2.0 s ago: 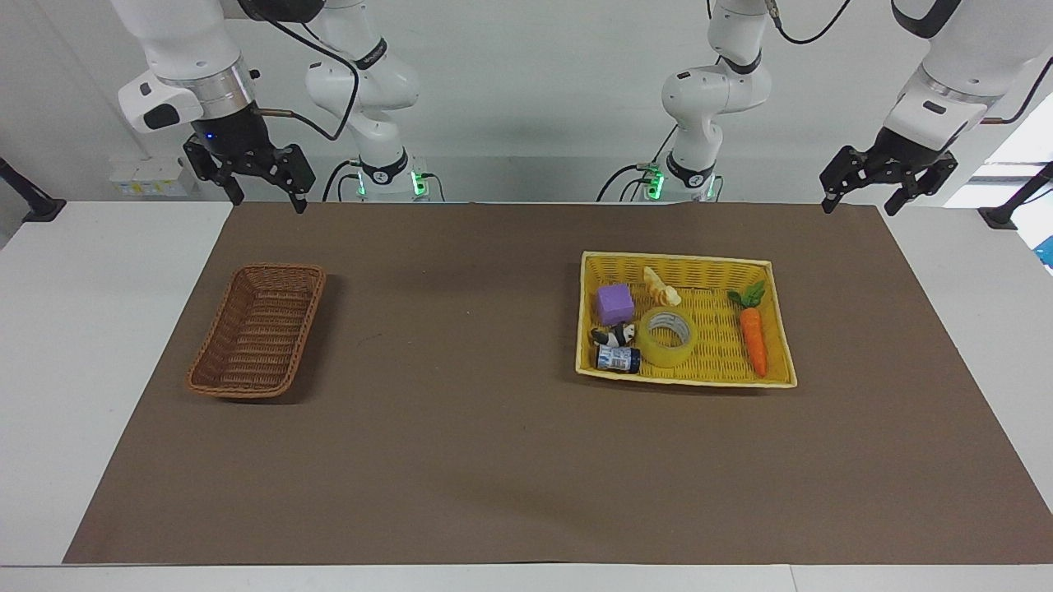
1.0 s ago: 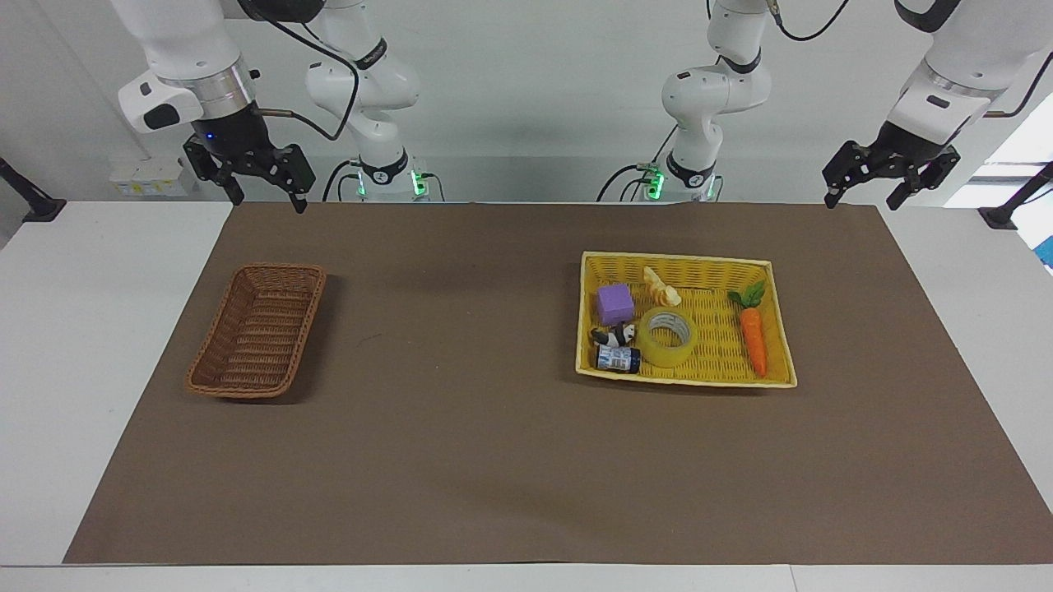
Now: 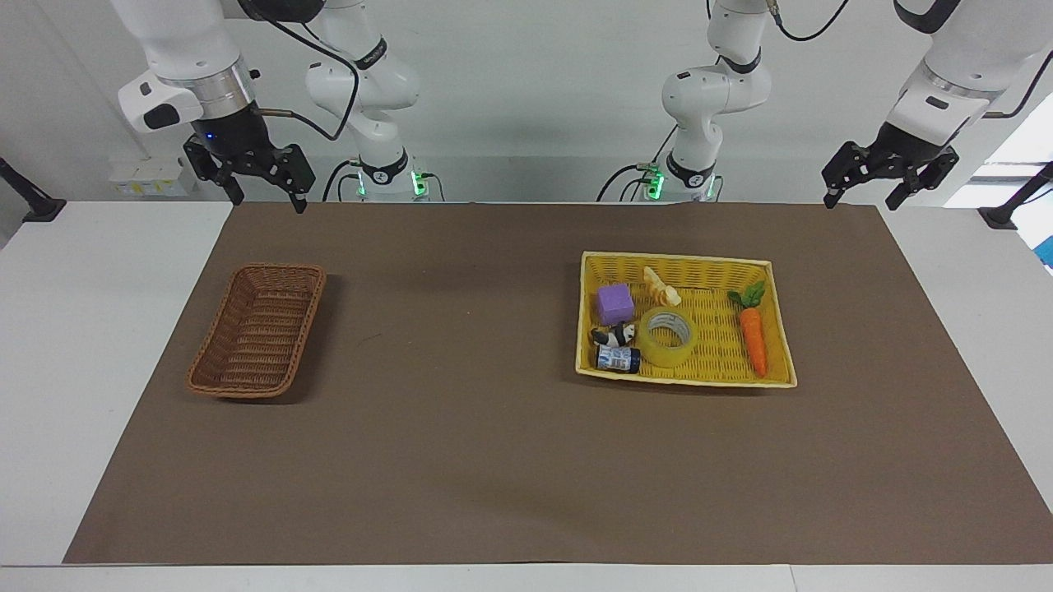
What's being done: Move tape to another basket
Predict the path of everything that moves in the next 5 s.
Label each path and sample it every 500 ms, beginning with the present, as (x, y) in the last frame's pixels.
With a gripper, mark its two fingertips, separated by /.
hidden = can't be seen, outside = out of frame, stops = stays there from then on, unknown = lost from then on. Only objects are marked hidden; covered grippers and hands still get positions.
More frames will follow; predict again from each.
yellow tape roll: (666, 335) (666, 335) (666, 335) (666, 335) (666, 335) (666, 335) (666, 335) (667, 338) (669, 343) (695, 316) (722, 256)
toy croissant: (660, 291) (660, 291) (660, 291) (660, 291) (660, 291) (660, 291) (660, 291) (658, 293) (652, 299) (646, 306) (646, 307)
robot's left gripper: (832, 204)/(889, 205) (834, 205)/(891, 206) (829, 219)/(885, 220) (810, 255)/(863, 256) (777, 288)/(828, 288) (708, 326)/(755, 325) (679, 343)/(722, 343) (667, 347)/(696, 347) (684, 351)/(694, 350) (706, 332)/(718, 332) (739, 274)/(751, 274)
robot's right gripper: (242, 201)/(300, 208) (242, 201)/(300, 208) (242, 201)/(300, 208) (242, 201)/(300, 208) (242, 201)/(300, 208) (242, 201)/(300, 208) (242, 201)/(300, 208) (241, 201)/(300, 208) (228, 202)/(287, 211) (260, 219)/(315, 221) (365, 238)/(417, 230)

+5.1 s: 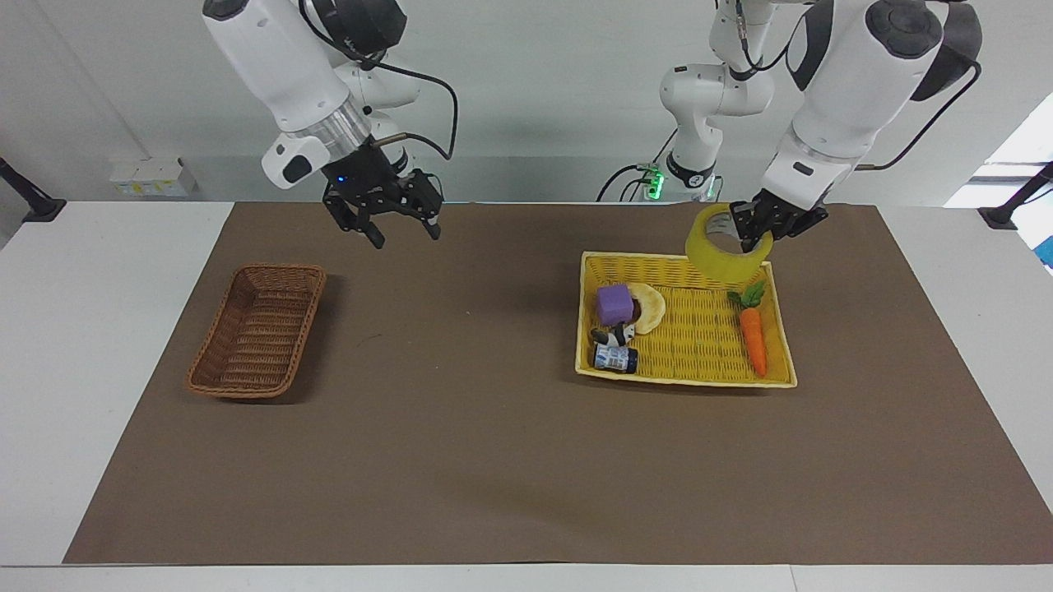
yellow tape roll: (727, 243) (735, 206) (697, 212) (602, 243) (561, 260) (555, 260) (536, 262) (531, 270) (523, 272) (384, 299) (307, 301)
robot's left gripper: (744, 261)/(757, 261) (757, 211)/(770, 210) (686, 236)/(697, 236) (619, 248)/(630, 249) (578, 266)/(588, 268) (558, 269)/(568, 271) (551, 271)/(561, 273) (547, 269)/(568, 275) (601, 264)/(641, 270) (719, 293)/(753, 287) (799, 265)/(848, 264)
robot's right gripper: (381, 242)/(433, 234) (444, 259)/(494, 251) (491, 279)/(536, 270) (502, 281)/(545, 270) (514, 280)/(557, 261) (508, 278)/(551, 258) (512, 279)/(547, 262) (520, 282)/(528, 279) (484, 293)/(484, 293) (360, 310)/(360, 310) (270, 308)/(270, 308)

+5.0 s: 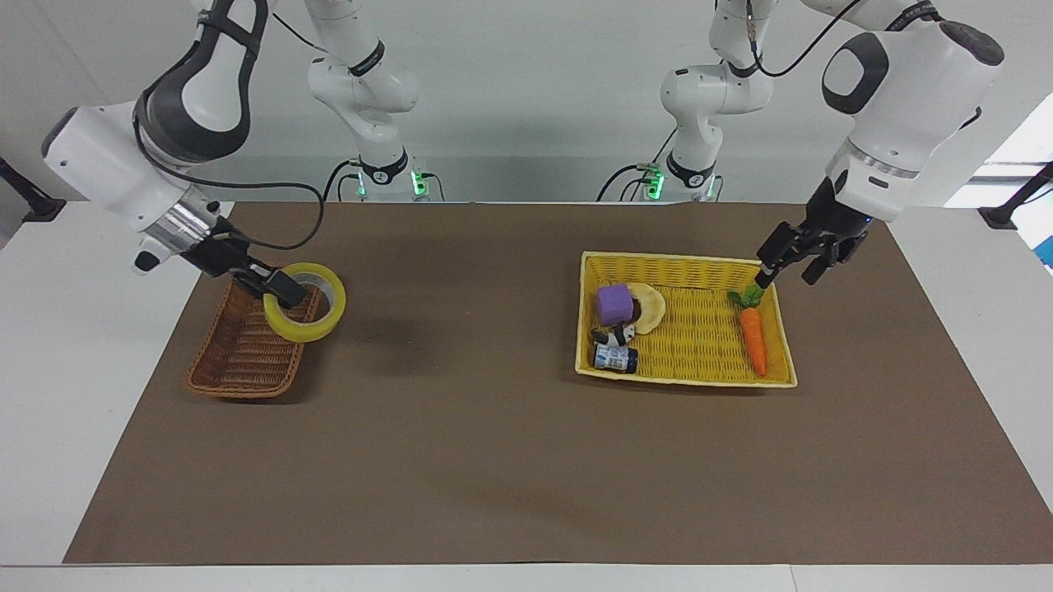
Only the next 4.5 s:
yellow tape roll: (304, 301) (268, 305) (266, 320) (262, 327) stops
robot's left gripper: (801, 263)/(851, 263) (828, 229)/(886, 230) (823, 218)/(879, 216) stops
robot's right gripper: (270, 308)/(270, 308) (262, 317)/(262, 317) (261, 328)/(264, 327) (233, 333)/(260, 329) (186, 345)/(239, 340) (232, 288)/(285, 292) (291, 243)/(344, 252) (257, 197)/(315, 203) stops

